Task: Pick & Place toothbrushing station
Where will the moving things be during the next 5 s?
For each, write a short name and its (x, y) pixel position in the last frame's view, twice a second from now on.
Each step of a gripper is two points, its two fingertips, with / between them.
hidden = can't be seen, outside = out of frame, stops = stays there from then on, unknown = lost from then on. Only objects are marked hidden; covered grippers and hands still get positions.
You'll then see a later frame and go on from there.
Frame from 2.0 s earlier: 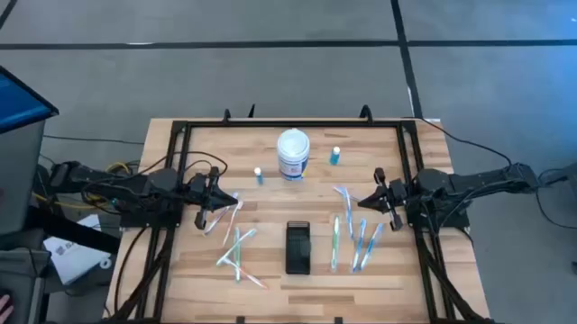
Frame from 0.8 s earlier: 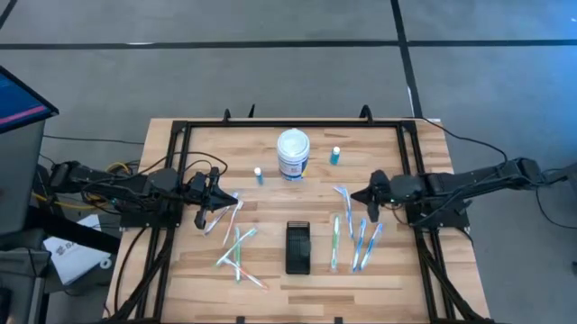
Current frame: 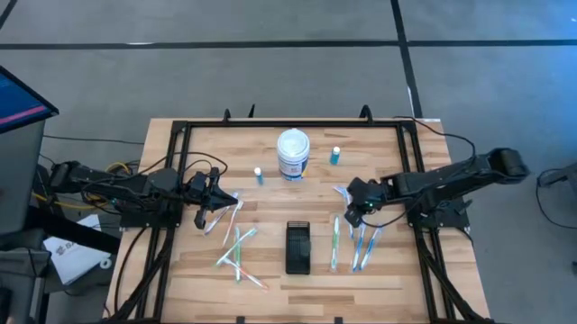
blue toothbrush: (349, 212) (349, 212) (349, 212) (349, 212) (349, 212) (350, 212) (348, 211) (337, 209) (324, 207) (319, 208) (315, 218)
purple and white toothbrush: (357, 199) (357, 199) (357, 199) (357, 199) (357, 199) (356, 199) (348, 198) (343, 199) stops
blue toothbrush: (359, 245) (359, 245) (359, 245) (359, 245) (359, 245) (359, 245) (370, 241) (376, 238) stops
robot's right gripper: (348, 207)/(349, 206) (347, 206)/(352, 200) (347, 206)/(353, 200) (347, 205)/(352, 201) (347, 206)/(352, 201) (346, 209)/(350, 205) (345, 206)/(346, 206) (331, 201)/(332, 201) (318, 199)/(318, 199) (314, 200)/(314, 200) (309, 211)/(309, 211)

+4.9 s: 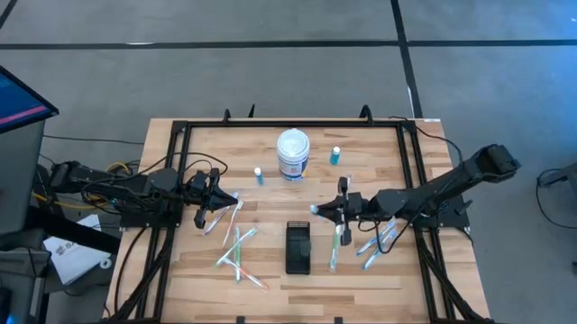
blue toothbrush: (316, 216) (308, 225) (304, 230) (308, 229) (308, 229) (305, 231) (305, 232) (305, 232) (305, 234) (305, 228) (307, 224)
robot's right gripper: (312, 210)/(312, 209) (303, 218)/(303, 218) (299, 222)/(299, 222) (310, 218)/(310, 218) (303, 223)/(303, 223) (302, 225)/(302, 224) (302, 228)/(302, 224) (302, 228)/(302, 224) (303, 231)/(302, 227) (302, 230)/(300, 218) (313, 224)/(311, 214)

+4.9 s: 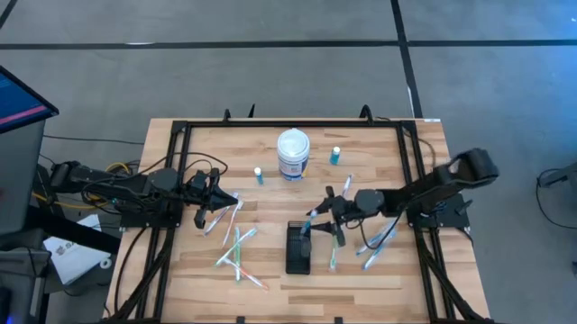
robot's right gripper: (309, 226)/(307, 215) (330, 219)/(329, 212) (338, 211)/(340, 206) (343, 207)/(344, 202) (346, 203)/(345, 198) (347, 207)/(345, 201) (344, 207)/(342, 202) (342, 210)/(339, 205) (341, 212)/(339, 207) (340, 210)/(339, 209) (334, 208)/(334, 208)

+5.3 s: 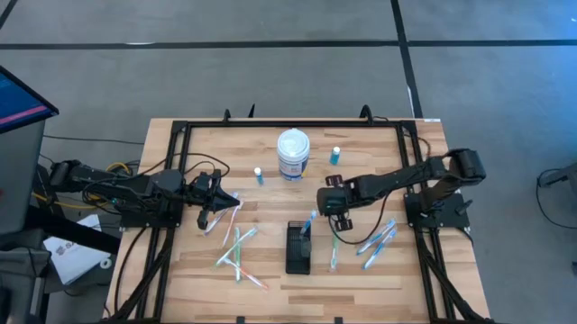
purple and white toothbrush: (334, 202) (327, 201) (318, 195) (308, 190) (303, 188) (302, 188) (302, 188) (299, 189) (294, 191) (289, 193) (277, 217)
robot's left gripper: (240, 203)/(240, 204) (240, 203)/(240, 204) (240, 202)/(240, 203) (253, 200)/(253, 200) (271, 192)/(271, 199) (292, 184)/(293, 194) (299, 182)/(300, 193) (299, 185)/(299, 187) (299, 187)/(299, 187) (287, 193)/(287, 194) (276, 220)/(276, 221)
robot's right gripper: (329, 206)/(329, 206) (319, 199)/(319, 199) (310, 194)/(310, 194) (302, 186)/(302, 186) (298, 186)/(298, 186) (298, 186)/(298, 186) (297, 186)/(297, 186) (297, 186)/(297, 186) (297, 187)/(297, 185) (298, 195)/(298, 187) (298, 194)/(298, 186)

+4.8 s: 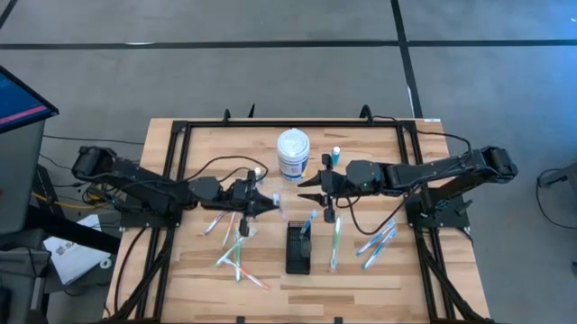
purple and white toothbrush: (280, 207) (272, 233) (280, 245) (284, 249) (288, 253) (290, 256) (291, 257) (292, 259) (297, 262) stops
robot's left gripper: (279, 207)/(279, 208) (273, 232)/(273, 233) (281, 244)/(281, 245) (288, 254)/(288, 255) (289, 254)/(288, 256) (290, 254)/(290, 257) (292, 257)/(291, 260) (293, 258)/(292, 260) (293, 256)/(291, 263) (293, 253)/(290, 263) (274, 236)/(274, 242)

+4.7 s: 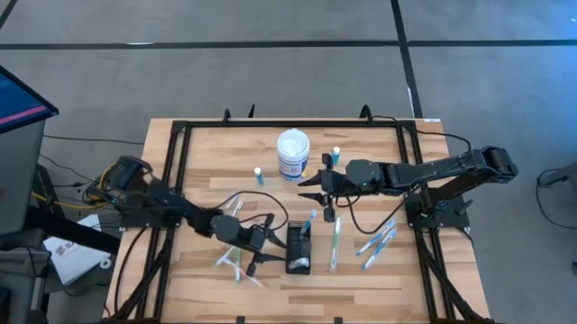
robot's left gripper: (290, 250)/(287, 259) (260, 232)/(260, 237) (242, 241)/(244, 245) (233, 247)/(235, 251) (230, 250)/(232, 254) (232, 249)/(233, 251) (230, 246)/(233, 250) stops

